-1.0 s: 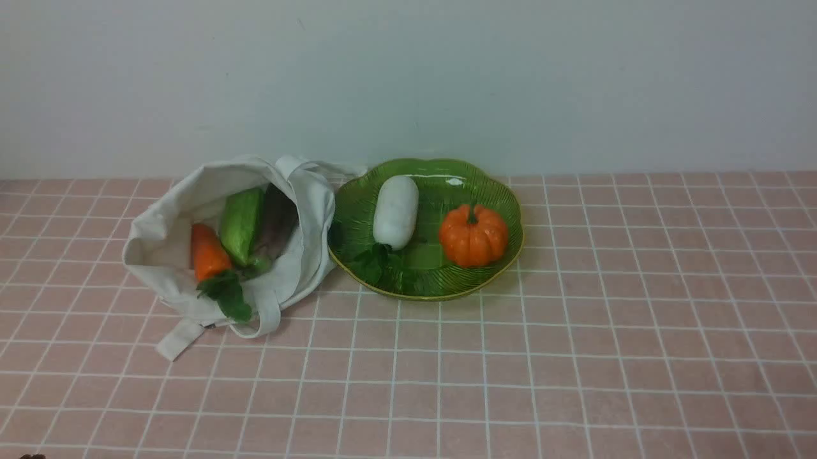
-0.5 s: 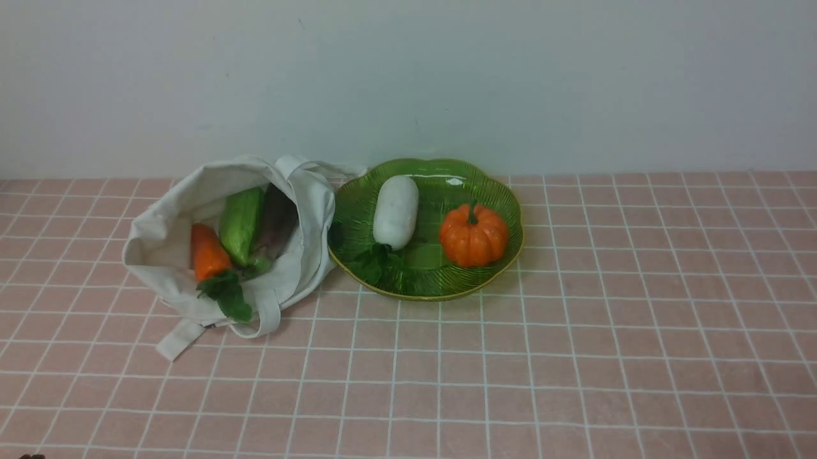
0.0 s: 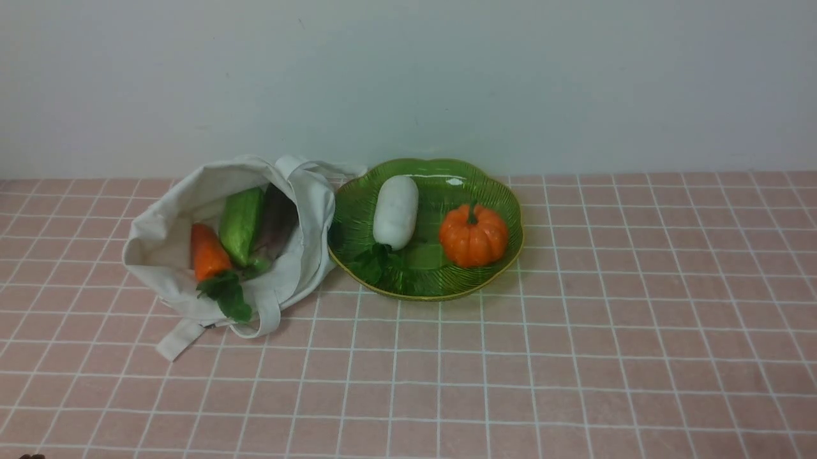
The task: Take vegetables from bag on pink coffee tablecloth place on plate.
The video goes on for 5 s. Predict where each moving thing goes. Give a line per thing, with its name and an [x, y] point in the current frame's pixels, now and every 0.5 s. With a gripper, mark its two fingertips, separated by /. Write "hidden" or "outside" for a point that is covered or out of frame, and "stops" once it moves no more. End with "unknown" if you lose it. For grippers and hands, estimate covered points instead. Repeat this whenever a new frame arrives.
orange carrot with green leaves: [216, 266] [216, 266] [216, 266] [216, 266] [216, 266] [214, 269] [262, 284] [386, 314] [425, 237] stops
robot's left gripper: outside outside [128, 438]/[128, 438] [174, 269]/[174, 269] [200, 240]/[235, 233] [210, 259]/[248, 254] [204, 263]/[236, 263] [380, 297]/[414, 301] [432, 215]/[459, 222] [410, 198]/[453, 213] [371, 60]/[371, 60]

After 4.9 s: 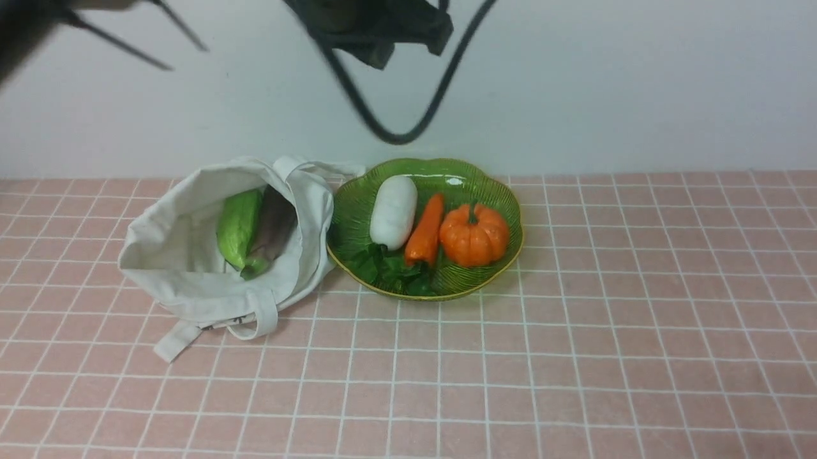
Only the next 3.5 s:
robot's left gripper: [399, 48]/[401, 49] [219, 353]/[219, 353] [99, 430]/[99, 430] [155, 431]/[155, 431] [55, 448]/[55, 448] outside outside outside

